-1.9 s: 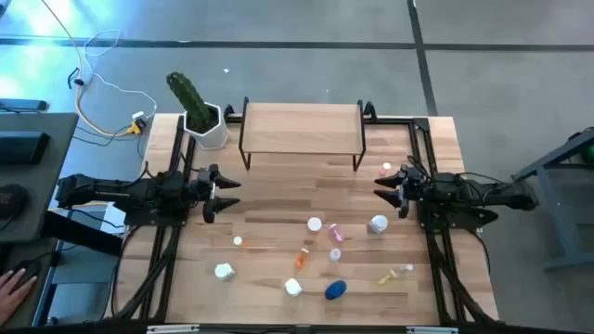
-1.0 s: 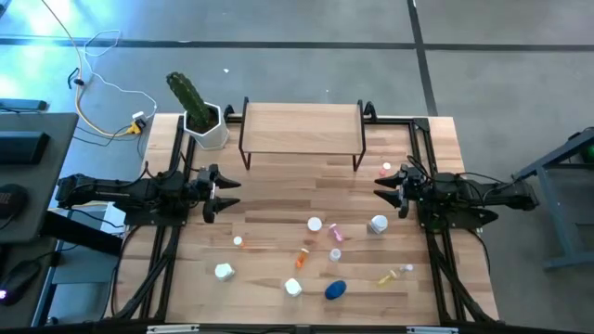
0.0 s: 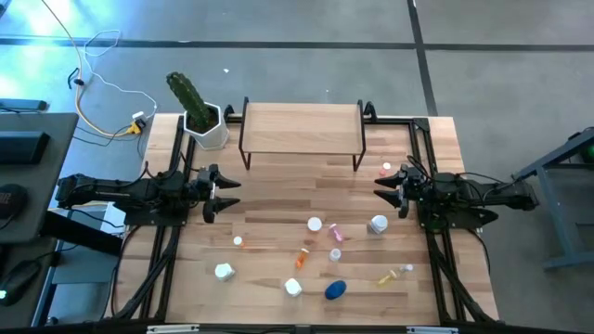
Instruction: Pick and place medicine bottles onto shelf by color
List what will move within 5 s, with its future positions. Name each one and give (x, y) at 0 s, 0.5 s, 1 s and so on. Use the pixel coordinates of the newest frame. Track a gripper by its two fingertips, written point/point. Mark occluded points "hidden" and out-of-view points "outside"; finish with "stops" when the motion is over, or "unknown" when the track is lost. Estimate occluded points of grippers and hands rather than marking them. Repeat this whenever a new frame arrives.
robot's left gripper: (241, 187)/(240, 201) (241, 186)/(241, 200) (241, 185)/(241, 198) (241, 183)/(241, 197) (241, 189)/(237, 202) (236, 197)/(231, 213) (238, 218)/(231, 234) (239, 230)/(232, 246) (242, 234)/(236, 250) (244, 233)/(239, 247) (242, 237)/(240, 244)

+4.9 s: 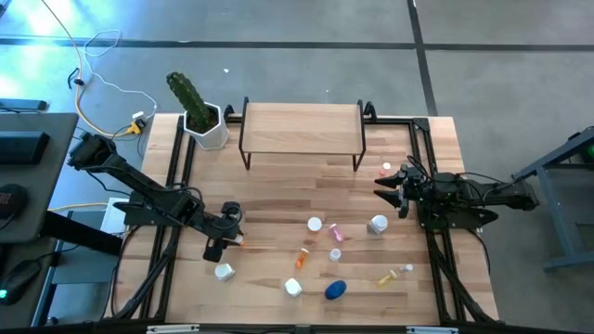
small orange pill bottle: (240, 241) (242, 234) (250, 213) (253, 165) (254, 140) hidden hidden hidden hidden hidden hidden
robot's left gripper: (242, 237)/(240, 244) (245, 231)/(243, 238) (254, 209)/(253, 217) (261, 168)/(261, 175) (257, 108)/(261, 115) (260, 106)/(264, 111) (260, 107)/(264, 112) (259, 106)/(265, 113) (259, 101)/(268, 109) (262, 100)/(269, 109) (282, 129)/(283, 141)

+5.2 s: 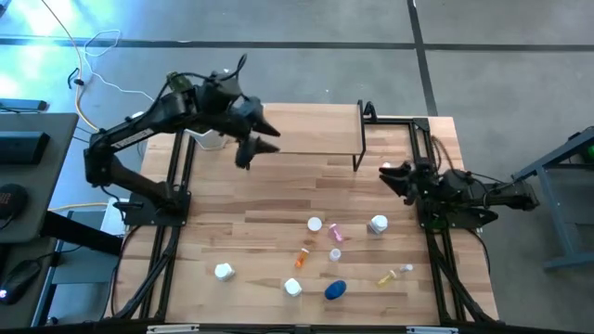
white bottle with blue label: (377, 225) (377, 225) (377, 225) (377, 225) (377, 225) (377, 225) (377, 225) (377, 225) (376, 225) (366, 216) (346, 173)
robot's left gripper: (279, 136)/(278, 150) (262, 170)/(259, 183) (257, 186)/(253, 198) (257, 186)/(253, 198) (257, 186)/(253, 199) (257, 186)/(253, 199) (257, 186)/(253, 199) (257, 186)/(253, 199) (257, 186)/(253, 199) (257, 182)/(254, 195) (257, 159)/(259, 171)
robot's right gripper: (378, 175)/(378, 169) (394, 157)/(392, 151) (377, 181)/(381, 176) (375, 204)/(383, 201) (381, 215)/(393, 209) (378, 220)/(391, 213) (376, 224)/(389, 217) (373, 225)/(386, 218) (377, 226)/(385, 222) (366, 222)/(373, 216) (348, 183)/(354, 177)

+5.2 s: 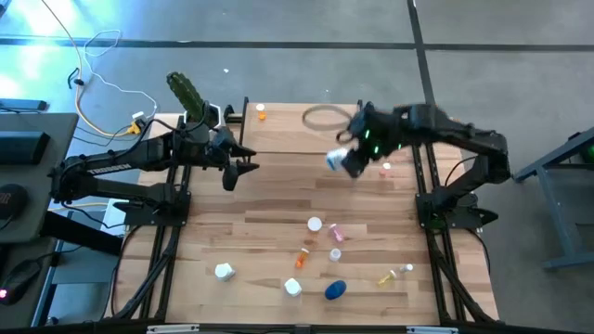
white bottle with blue label: (339, 159) (359, 96) (355, 103) (343, 118) hidden hidden hidden hidden (340, 119) stops
robot's left gripper: (256, 154)/(259, 165) (255, 149)/(259, 160) (255, 150)/(259, 160) (255, 150)/(259, 161) (255, 150)/(259, 161) (255, 150)/(259, 161) (255, 150)/(259, 161) (255, 151)/(259, 162) (254, 165)/(257, 175) (246, 197)/(248, 207) (228, 225)/(230, 237)
robot's right gripper: (347, 160)/(353, 154) (366, 99)/(373, 93) (361, 107)/(367, 100) (348, 120)/(354, 113) (350, 117)/(355, 110) (349, 118)/(354, 111) (346, 122)/(351, 115) (346, 123)/(353, 112) (343, 113)/(351, 102) (355, 100)/(364, 89) (361, 97)/(371, 86)

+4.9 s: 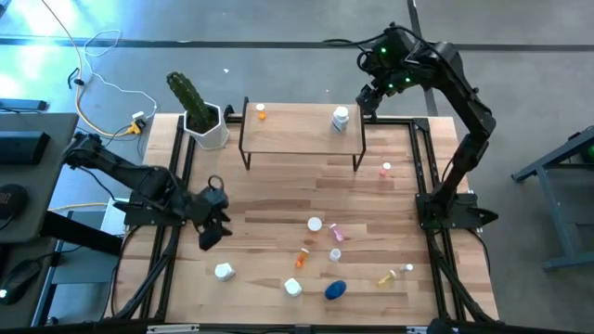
square white medicine bottle: (225, 272) (225, 272) (225, 272) (225, 272) (225, 272) (228, 269) (233, 264) (249, 218) (255, 159) (253, 133) (255, 126)
robot's left gripper: (230, 222)/(231, 234) (222, 247)/(221, 261) (215, 260)/(215, 275) (221, 260)/(222, 278) (224, 262)/(225, 280) (225, 266)/(225, 277) (230, 256)/(231, 267) (248, 212)/(250, 222) (249, 153)/(253, 162) (242, 108)/(248, 117) (251, 121)/(255, 131)

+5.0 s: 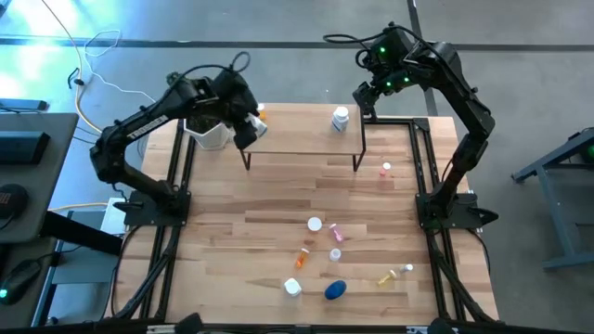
robot's left gripper: (251, 121)/(255, 131) (253, 131)/(256, 140) (255, 126)/(259, 138) (255, 121)/(259, 134) (253, 114)/(258, 127) (251, 143)/(255, 156) (246, 170)/(247, 183) (244, 181)/(244, 195) (244, 187)/(243, 201) stops
robot's right gripper: (359, 95)/(370, 86) (359, 95)/(370, 86) (359, 95)/(370, 86) (359, 98)/(370, 88) (361, 102)/(371, 91) (365, 116)/(374, 104) (362, 148)/(372, 137) (357, 211)/(366, 199) (351, 249)/(357, 236) (342, 250)/(346, 235) (332, 258)/(335, 243)

